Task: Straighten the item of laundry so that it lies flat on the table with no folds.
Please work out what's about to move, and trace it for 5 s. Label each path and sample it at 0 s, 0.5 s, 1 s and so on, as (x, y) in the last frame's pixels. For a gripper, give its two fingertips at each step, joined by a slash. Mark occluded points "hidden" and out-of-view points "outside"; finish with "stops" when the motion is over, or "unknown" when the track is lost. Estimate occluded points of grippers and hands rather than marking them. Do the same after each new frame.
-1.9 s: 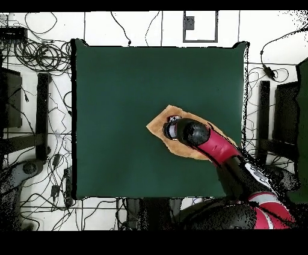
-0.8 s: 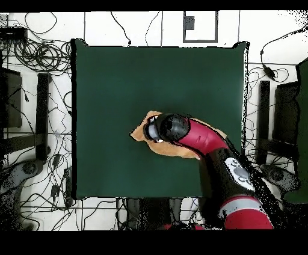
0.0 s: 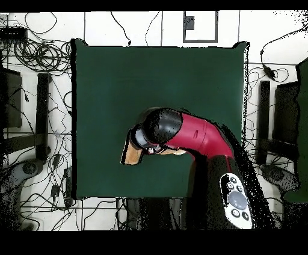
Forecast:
orange towel: (154, 139) (148, 140) (146, 139) (130, 135) (112, 130) (103, 132) (99, 135) (118, 133) (135, 130) (156, 119) (186, 110)
gripper: (146, 144)/(146, 144) (153, 146)/(153, 146) (156, 144)/(156, 144) (136, 137)/(136, 137) (112, 126)/(112, 126) (102, 133)/(102, 133) (90, 140)/(90, 140) (120, 133)/(120, 133) (156, 126)/(156, 126) (184, 113)/(184, 113) (208, 95)/(208, 95)

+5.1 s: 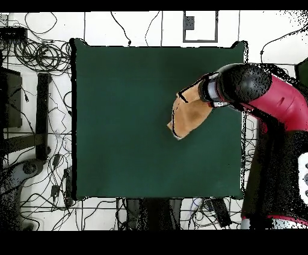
orange towel: (192, 108) (208, 102) stops
gripper: (213, 90)/(213, 94) (218, 80)/(220, 92) (214, 74)/(216, 86) (201, 77)/(203, 89) (200, 71)/(201, 82) (191, 69)/(192, 80) (187, 72)/(188, 83) (181, 80)/(182, 89) (175, 87)/(176, 96) (171, 94)/(174, 103) (181, 89)/(184, 99)

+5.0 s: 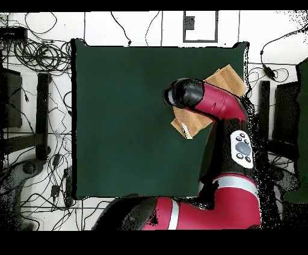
orange towel: (208, 102) (208, 102) (208, 102) (208, 102) (208, 102) (208, 102) (209, 102) (209, 102) (210, 103) (210, 105) (210, 111)
gripper: (181, 89)/(184, 99) (184, 86)/(186, 96) (181, 91)/(183, 100) (179, 97)/(181, 106) (179, 101)/(181, 109) (180, 101)/(181, 109) (182, 105)/(182, 106) (184, 105)/(184, 105) (194, 112)/(194, 112) (213, 127)/(213, 127) (217, 147)/(217, 147)

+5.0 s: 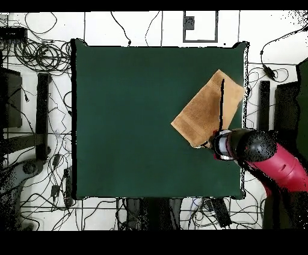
orange towel: (210, 111) (209, 117) stops
gripper: (217, 145)/(217, 145) (215, 154)/(215, 154) (210, 149)/(210, 159) (201, 153)/(201, 163) (199, 149)/(199, 159) (190, 145)/(191, 154) (185, 146)/(185, 154) (185, 144)/(186, 153) (189, 136)/(190, 145) (192, 126)/(193, 136) (192, 126)/(193, 135)

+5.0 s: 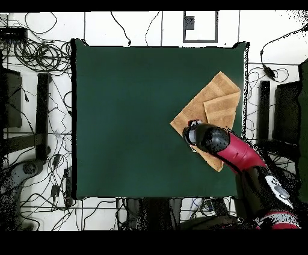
orange towel: (209, 119) (209, 119) (209, 119) (209, 118) (209, 118) (207, 120) (197, 124) (174, 135) (158, 145) stops
gripper: (192, 127)/(193, 136) (191, 129)/(192, 137) (191, 128)/(191, 133) (191, 130)/(191, 130) (191, 130)/(191, 130) (190, 131)/(190, 131) (174, 135)/(174, 135) (151, 148)/(151, 148) (137, 158)/(138, 162) (141, 152)/(143, 161) (156, 144)/(157, 153)

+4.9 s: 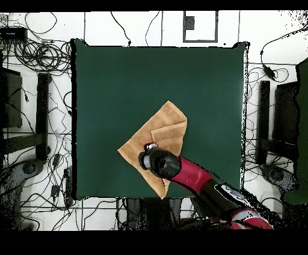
orange towel: (156, 147) (156, 147) (157, 147) (157, 147) (157, 147) (159, 147) (164, 148) (168, 150) stops
gripper: (149, 148)/(150, 157) (168, 134)/(170, 143) (180, 125)/(181, 134) (182, 123)/(182, 132) (182, 123)/(183, 132) (186, 133)/(187, 142) (206, 140)/(206, 144) (213, 143)/(213, 143) (212, 142)/(212, 142) (217, 137)/(217, 137) (224, 129)/(224, 129)

